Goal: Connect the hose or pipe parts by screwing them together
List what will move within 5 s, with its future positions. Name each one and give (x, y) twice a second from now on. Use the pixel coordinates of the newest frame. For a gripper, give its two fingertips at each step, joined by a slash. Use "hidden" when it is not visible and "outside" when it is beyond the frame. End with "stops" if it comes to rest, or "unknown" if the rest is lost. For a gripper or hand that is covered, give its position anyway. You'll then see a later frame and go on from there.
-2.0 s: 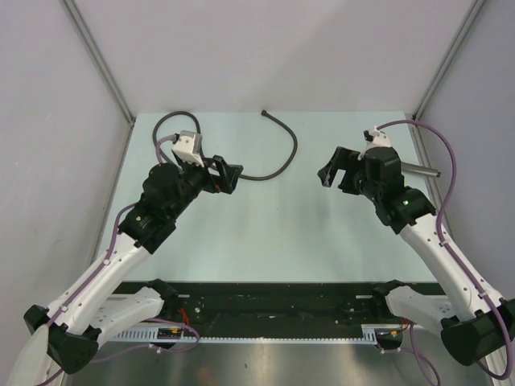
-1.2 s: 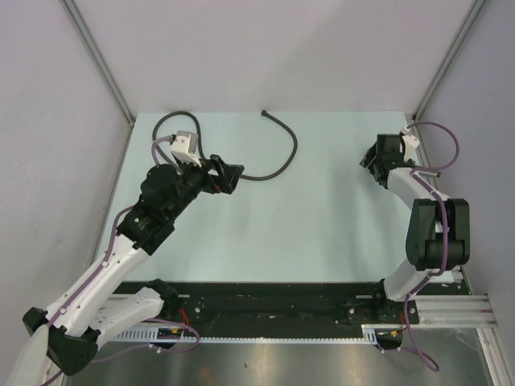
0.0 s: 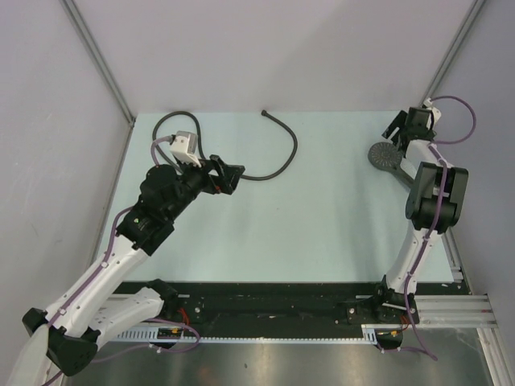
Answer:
grey shower head: (391, 163) (389, 165) (390, 168) (383, 169) (384, 164) (384, 163) (384, 166) (389, 168) (392, 167) (368, 161) (298, 172)
robot's left gripper: (216, 161)/(242, 166) (218, 162)/(244, 167) (221, 164)/(246, 168) (222, 164)/(247, 168) (222, 164)/(247, 168) (222, 164)/(247, 168) (223, 164)/(247, 168) (222, 164)/(247, 168) (222, 164)/(247, 168) (225, 165)/(248, 169) (229, 187)/(247, 183)
robot's right gripper: (389, 135)/(409, 148) (385, 157)/(406, 165) (383, 172)/(404, 179) (375, 175)/(395, 182) (379, 176)/(398, 184) (394, 175)/(413, 185) (390, 169)/(409, 182) (376, 170)/(394, 182) (380, 189)/(394, 197) (368, 185)/(376, 188) (303, 198)/(311, 197)

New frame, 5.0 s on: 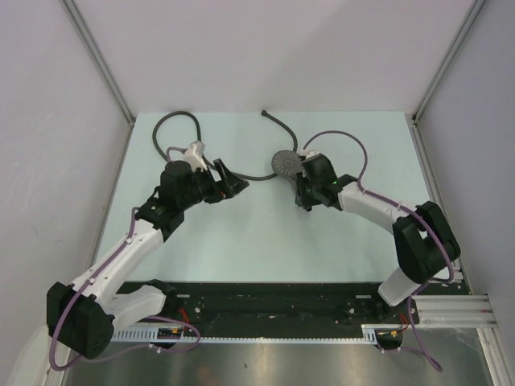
grey shower head: (291, 173) (245, 186) (245, 177) (239, 181) (235, 181) (239, 179) (247, 175) (247, 172) (249, 170) (244, 163) (219, 154)
robot's left gripper: (229, 188)/(247, 183) (241, 196)/(257, 189) (238, 197)/(251, 185) (244, 199)/(252, 185) (248, 196)/(250, 191) (251, 196)/(253, 194) (257, 194)/(260, 194) (262, 191)/(263, 191) (262, 188)/(264, 189) (265, 188)/(266, 188) (224, 157)/(227, 156)
robot's right gripper: (297, 201)/(304, 200) (253, 209)/(261, 206) (255, 199)/(264, 197) (251, 206)/(259, 203) (246, 211)/(254, 206) (243, 221)/(259, 211) (250, 220)/(263, 211) (254, 220)/(258, 217) (254, 218)/(257, 216) (255, 218)/(258, 216) (254, 210)/(266, 206)

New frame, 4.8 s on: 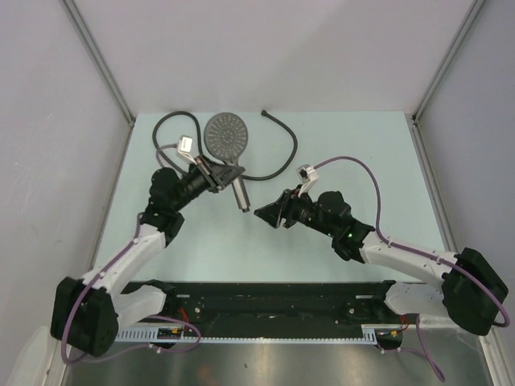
grey shower head: (229, 150) (196, 161) (183, 166) (182, 168) (181, 168) (179, 168) (173, 168) (169, 167) stops
dark flexible hose: (222, 148) (222, 148) (222, 148) (231, 151) (247, 155) (270, 164) (276, 166) (281, 169) (287, 174) (289, 172) (304, 172)
robot's left gripper: (241, 168)/(243, 167) (191, 168)/(195, 167) (187, 182)/(192, 182) (186, 184)/(191, 183) (184, 184)/(189, 183) (182, 184)/(187, 183) (174, 183)/(180, 182) (174, 184)/(179, 182) stops
robot's right gripper: (255, 211)/(265, 207) (244, 182)/(258, 177) (252, 177)/(265, 168) (263, 177)/(270, 172) (304, 184)/(305, 184) (330, 191)/(340, 189) (277, 168)/(291, 164) (270, 170)/(277, 167) (289, 180)/(290, 179) (297, 158)/(297, 158) (315, 142)/(315, 142)

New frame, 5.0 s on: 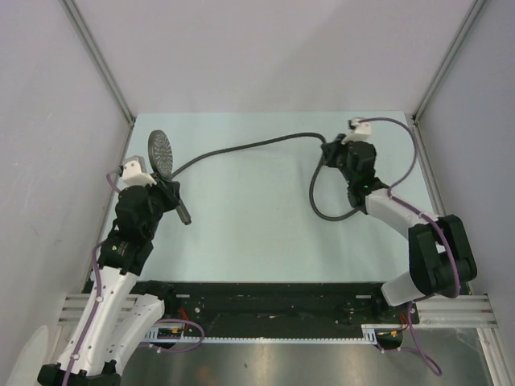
dark flexible hose: (307, 172) (316, 191) (316, 192) (316, 192) (316, 192) (319, 195) (326, 201) stops
robot's left gripper: (170, 184)/(176, 182) (171, 184)/(177, 182) (166, 184)/(171, 182) (165, 184)/(171, 182) (166, 184)/(171, 182) (166, 184)/(171, 182) (174, 186)/(180, 184) (180, 186)/(185, 183) stops
robot's right gripper: (324, 145)/(324, 145) (359, 188)/(361, 188) (299, 163)/(317, 163) (247, 161)/(262, 155) (243, 172)/(256, 166) (251, 194)/(252, 193) (284, 215)/(285, 214) (262, 196)/(275, 185) (231, 173)/(244, 167) (232, 182)/(242, 178) (230, 179)/(238, 175)

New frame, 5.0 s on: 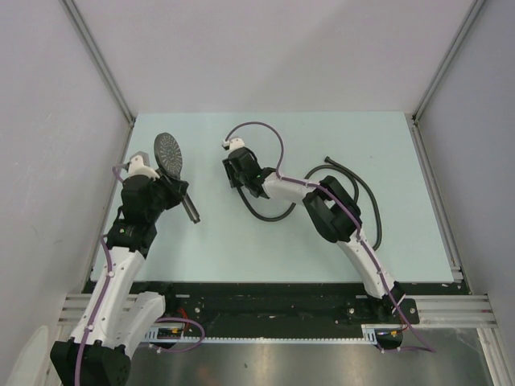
grey shower head: (173, 167) (173, 167) (170, 160) (165, 139) (164, 121) (166, 122) (173, 127) (173, 132) (172, 133) (171, 146) (182, 149)
robot's left gripper: (181, 185)/(185, 183) (180, 185)/(185, 182) (182, 185)/(186, 183) (181, 152)/(184, 149) (184, 135)/(187, 133) (187, 136)/(189, 135) (195, 139)/(197, 138) (196, 145)/(198, 144) (195, 146)/(198, 145) (196, 154)/(199, 154) (209, 158)/(210, 159)
robot's right gripper: (231, 179)/(238, 176) (233, 181)/(240, 179) (233, 182)/(237, 180) (230, 173)/(232, 169) (228, 193)/(230, 188) (224, 189)/(225, 184) (221, 187)/(223, 182) (221, 187)/(223, 183) (220, 187)/(222, 183) (228, 186)/(228, 183) (236, 193)/(235, 191)

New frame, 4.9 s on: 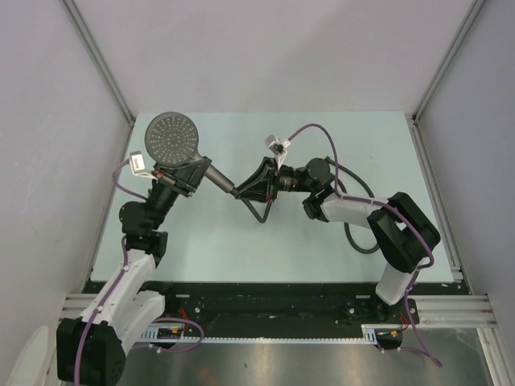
grey shower head: (182, 149) (186, 148) (188, 146) (191, 143) (195, 139) (199, 135) (200, 140) (202, 152) (192, 154) (192, 158) (191, 159)
robot's left gripper: (208, 158)/(210, 159) (213, 158)/(215, 159) (218, 155)/(219, 157) (219, 153)/(219, 154) (224, 147)/(224, 149) (227, 146)/(227, 147) (223, 151)/(223, 151) (222, 164)/(223, 164) (210, 166)/(212, 165) (208, 172)/(210, 171) (207, 173)/(209, 171)
robot's right gripper: (235, 193)/(235, 190) (239, 193)/(238, 190) (244, 190)/(244, 188) (246, 188)/(245, 186) (248, 184)/(247, 183) (250, 184)/(249, 183) (248, 183)/(246, 183) (250, 166)/(248, 166) (230, 174)/(238, 162) (225, 218)/(236, 199) (227, 216)/(237, 202)

